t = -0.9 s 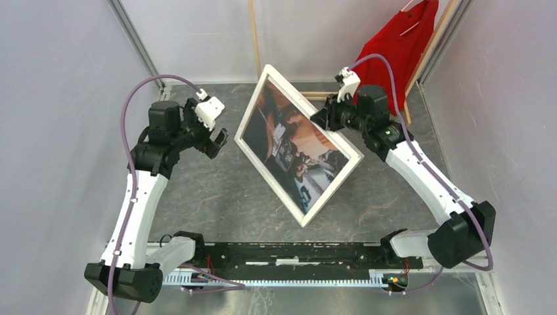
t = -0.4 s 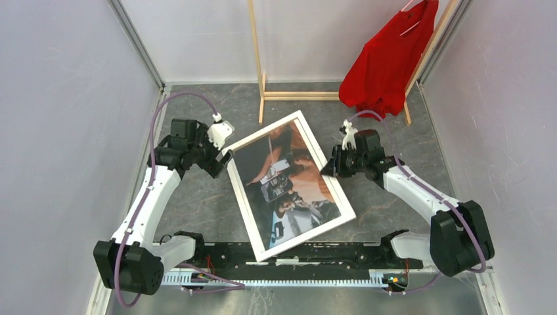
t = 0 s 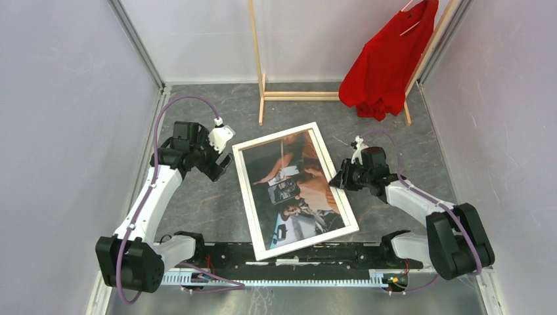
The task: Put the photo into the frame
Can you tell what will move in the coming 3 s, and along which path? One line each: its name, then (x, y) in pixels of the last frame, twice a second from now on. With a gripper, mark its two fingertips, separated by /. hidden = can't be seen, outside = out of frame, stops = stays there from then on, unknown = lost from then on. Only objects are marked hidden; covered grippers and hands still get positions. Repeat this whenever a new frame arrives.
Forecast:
white picture frame with photo: (291, 188) (291, 178) stops
robot's left gripper: (208, 154)/(224, 170) (208, 153)/(225, 170) (208, 151)/(225, 167) (196, 154)/(218, 157) (199, 150)/(220, 151) (204, 146)/(225, 149) (203, 146)/(225, 149)
robot's right gripper: (331, 183)/(337, 184) (331, 171)/(337, 172) (342, 160)/(365, 161) (384, 176)/(408, 184) (393, 163)/(417, 174) (382, 155)/(408, 159) (381, 154)/(406, 158)

